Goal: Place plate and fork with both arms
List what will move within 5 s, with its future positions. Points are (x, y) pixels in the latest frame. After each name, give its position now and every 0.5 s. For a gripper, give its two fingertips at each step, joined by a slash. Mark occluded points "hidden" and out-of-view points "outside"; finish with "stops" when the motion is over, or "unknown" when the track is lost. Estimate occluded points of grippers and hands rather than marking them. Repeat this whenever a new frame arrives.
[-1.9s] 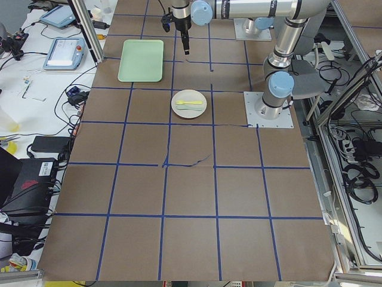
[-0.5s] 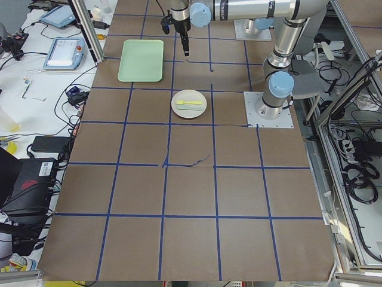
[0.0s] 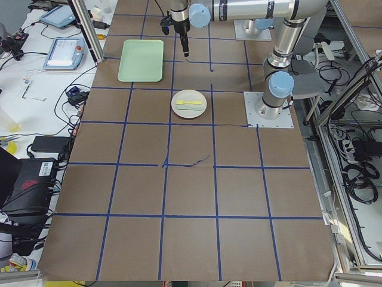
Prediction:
round cream plate: (189, 104) (189, 104) (189, 104) (189, 104) (189, 104) (188, 104) (184, 99) (170, 82) (156, 66) (152, 63) (148, 59)
yellow plastic fork: (189, 102) (189, 102) (189, 102) (189, 102) (189, 102) (188, 102) (184, 99) (170, 82) (158, 66) hidden hidden
robot's left gripper: (187, 57)/(185, 46) (184, 59)/(182, 47) (179, 86)/(177, 73) (184, 116)/(183, 103) (188, 123)/(188, 113) (189, 123)/(189, 115) (186, 117)/(186, 116) (170, 96)/(170, 95) (149, 72)/(149, 72) (146, 69)/(146, 68) (147, 68)/(147, 67)

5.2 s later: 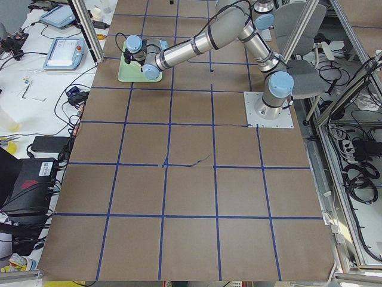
robot's left gripper: (146, 68)/(146, 63) (145, 73)/(146, 60) (153, 82)/(155, 69) (156, 84)/(158, 71) stops
robot's right gripper: (171, 4)/outside (152, 14)/(151, 5) (145, 38)/(144, 32) (147, 51)/(146, 46) (152, 55)/(151, 51) (153, 57)/(152, 53) (152, 55)/(152, 54) (149, 47)/(149, 46) (147, 39)/(147, 38) (148, 43)/(148, 42) (149, 43)/(149, 39)

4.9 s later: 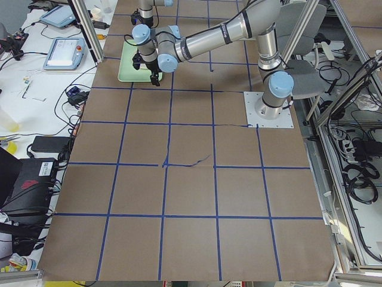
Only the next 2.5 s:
robot's left gripper: (158, 86)/(160, 73) (160, 80)/(161, 67) (172, 69)/(171, 57) (181, 60)/(179, 49) (191, 51)/(190, 40) (189, 50)/(187, 39)
robot's right gripper: (148, 44)/(149, 40) (156, 29)/(156, 21) (172, 9)/outside (178, 5)/outside (178, 4)/outside (181, 0)/outside

